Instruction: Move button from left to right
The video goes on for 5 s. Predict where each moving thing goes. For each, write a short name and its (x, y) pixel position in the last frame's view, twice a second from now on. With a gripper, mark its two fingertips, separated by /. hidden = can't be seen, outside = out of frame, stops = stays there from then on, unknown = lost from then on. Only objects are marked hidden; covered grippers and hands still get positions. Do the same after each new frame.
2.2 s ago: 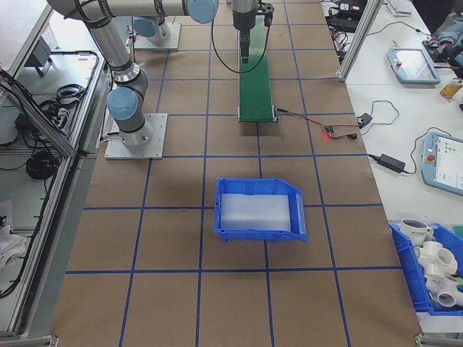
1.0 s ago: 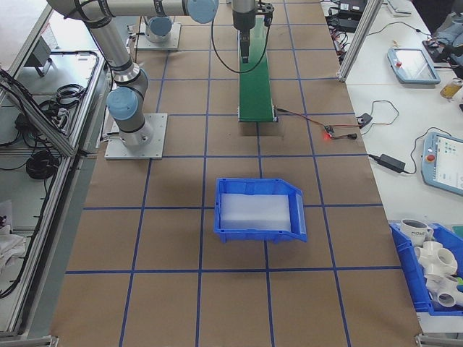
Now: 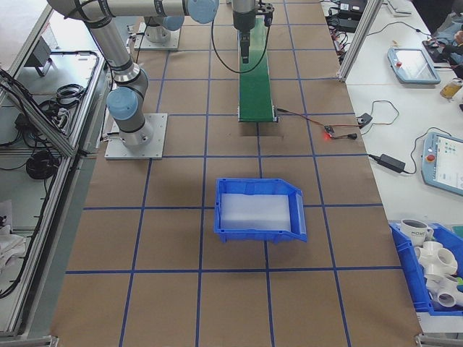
robot's left gripper: outside outside outside outside outside outside outside outside outside outside (256, 13)/(256, 13)

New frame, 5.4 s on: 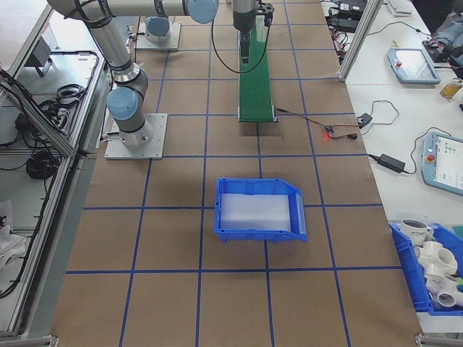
robot's left gripper: (256, 16)/(256, 16) (255, 13)/(254, 20) (255, 10)/(254, 18) outside/(246, 6) outside stops
robot's right gripper: (247, 49)/(246, 63) (247, 49)/(246, 63) (247, 49)/(246, 64) (247, 49)/(247, 64) (250, 57)/(249, 72) (266, 74)/(265, 89) (269, 75)/(267, 91) (267, 67)/(264, 83) (268, 61)/(264, 76) (262, 57)/(257, 70) (260, 67)/(256, 76)

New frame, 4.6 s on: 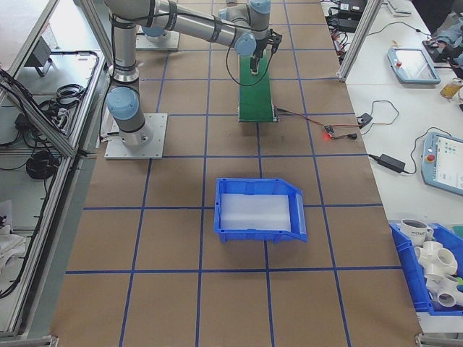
green-capped push button: (254, 71) (258, 79) (263, 86) (267, 101) (272, 130) (266, 158) (260, 187) (255, 211) stops
robot's right gripper: (262, 58)/(256, 71) (259, 73)/(258, 77) (258, 82)/(258, 82) (269, 91)/(269, 91) (272, 124)/(272, 124) (267, 180)/(267, 180) (256, 199)/(263, 213) (252, 197)/(263, 217) (255, 181)/(266, 201) (259, 122)/(268, 140) (260, 78)/(264, 93)

